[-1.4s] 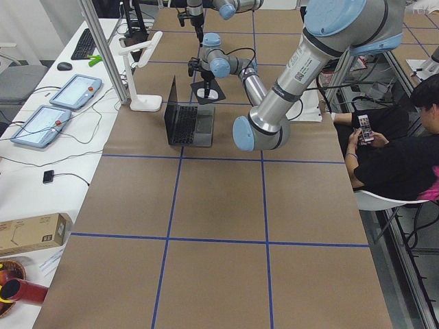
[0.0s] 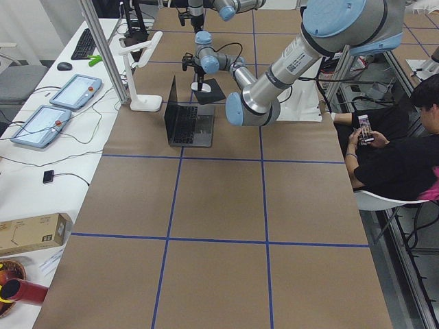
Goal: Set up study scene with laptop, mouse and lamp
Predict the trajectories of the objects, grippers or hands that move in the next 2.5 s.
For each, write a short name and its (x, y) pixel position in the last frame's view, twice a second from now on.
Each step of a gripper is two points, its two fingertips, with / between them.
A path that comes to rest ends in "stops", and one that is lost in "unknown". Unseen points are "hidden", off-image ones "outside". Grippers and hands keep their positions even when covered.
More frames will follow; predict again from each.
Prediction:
robot's left gripper: (200, 91)/(200, 84) (201, 92)/(202, 82) (206, 108)/(210, 96) (188, 140)/(195, 126) (163, 212)/(174, 191) (186, 250)/(195, 226)
robot's right gripper: (201, 47)/(198, 39) (194, 35)/(192, 27) (192, 16)/(191, 8) (198, 13)/(198, 6) (202, 12)/(203, 5) (208, 12)/(209, 5)

